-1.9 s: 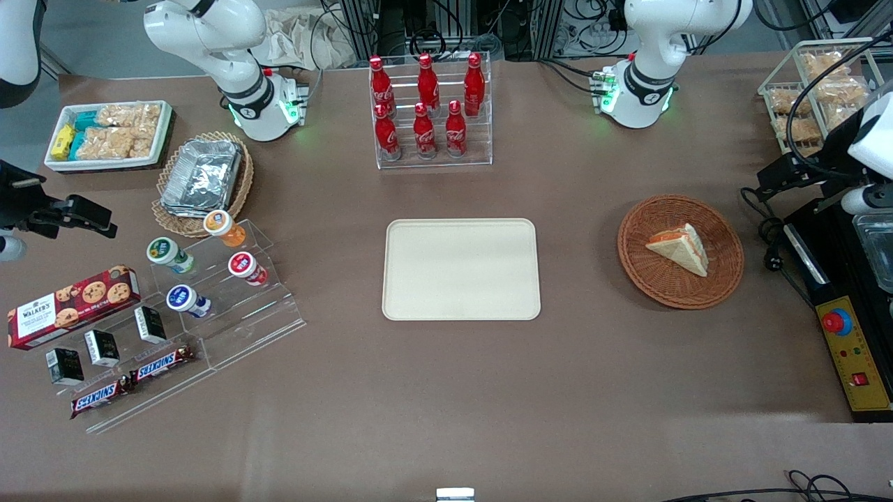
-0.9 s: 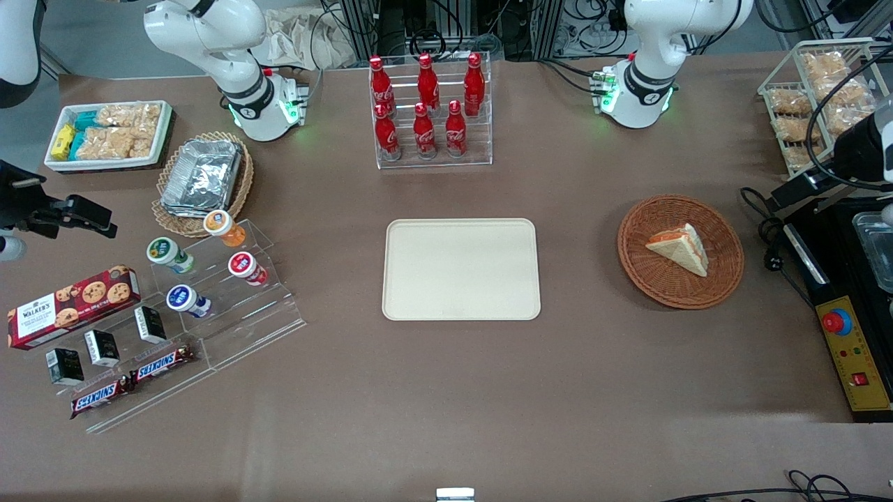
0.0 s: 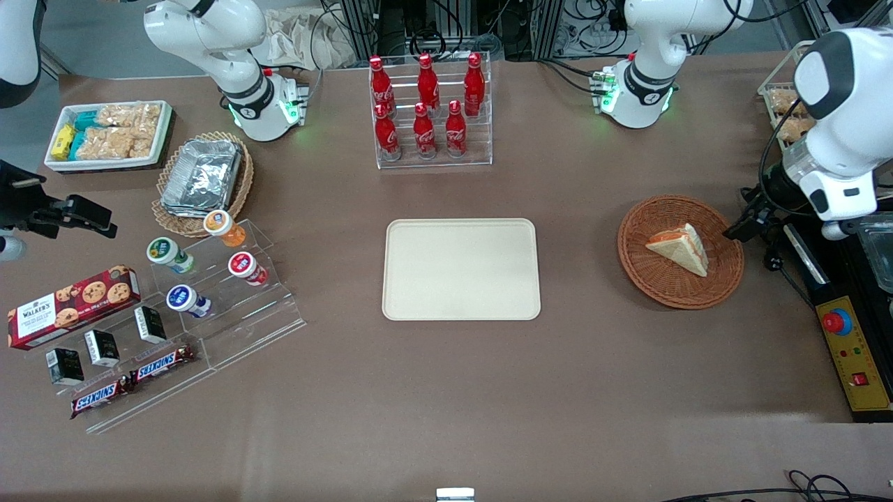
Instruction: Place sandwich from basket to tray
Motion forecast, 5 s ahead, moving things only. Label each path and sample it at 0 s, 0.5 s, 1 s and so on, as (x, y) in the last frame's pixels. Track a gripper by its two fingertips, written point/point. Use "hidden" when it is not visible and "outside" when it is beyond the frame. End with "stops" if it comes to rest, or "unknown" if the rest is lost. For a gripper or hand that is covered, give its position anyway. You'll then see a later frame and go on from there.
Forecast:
triangular sandwich: (679, 248) (679, 248) (679, 248) (680, 248) (680, 248) (681, 248) (701, 238) (728, 224) (762, 206) (745, 191) (654, 195)
gripper: (729, 236)/(748, 202) (708, 243)/(724, 210) (686, 249)/(702, 219) (679, 252)/(693, 223) (677, 254)/(689, 231) (682, 251)/(687, 239) (685, 250)/(689, 243) (703, 235)/(707, 227) (760, 205)/(768, 197) (745, 187)/(757, 180) (646, 183)/(659, 178)

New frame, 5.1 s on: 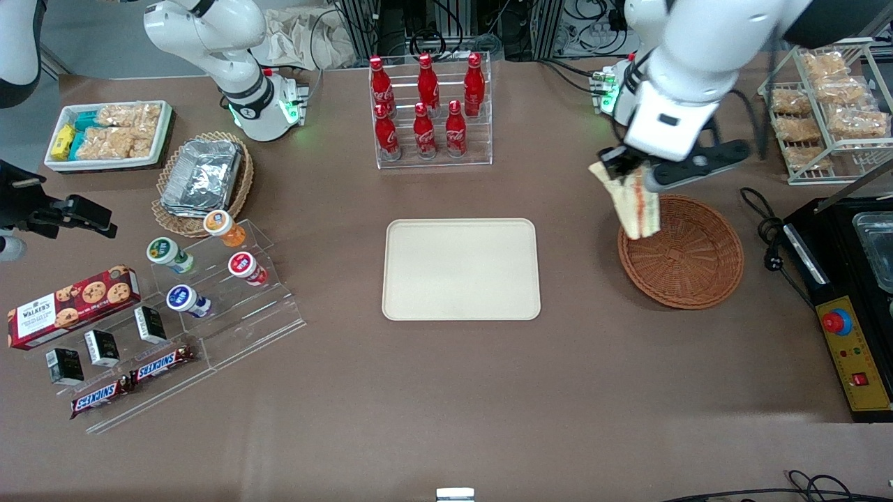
triangular sandwich: (629, 197) (564, 219) (524, 242) (517, 256) (517, 264) stops
gripper: (622, 183)/(635, 179) (553, 195)/(566, 193) (516, 222)/(527, 221) (515, 241)/(525, 241) (514, 252)/(524, 253) (513, 257)/(522, 258) (503, 257)/(534, 260) (501, 257)/(537, 260) (500, 262)/(537, 263) (499, 258)/(540, 254) (558, 242)/(607, 227)

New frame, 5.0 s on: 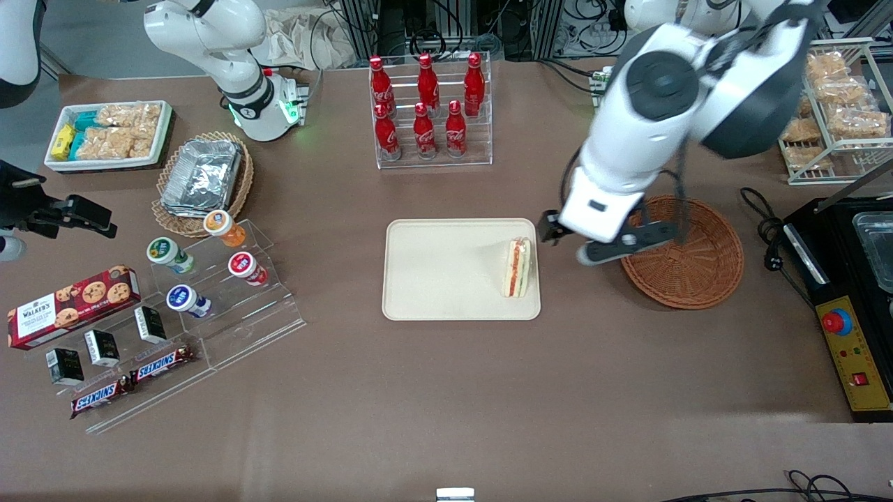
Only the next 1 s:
gripper: (553, 242)/(602, 228) (648, 220)/(698, 198) (739, 180)/(799, 168)

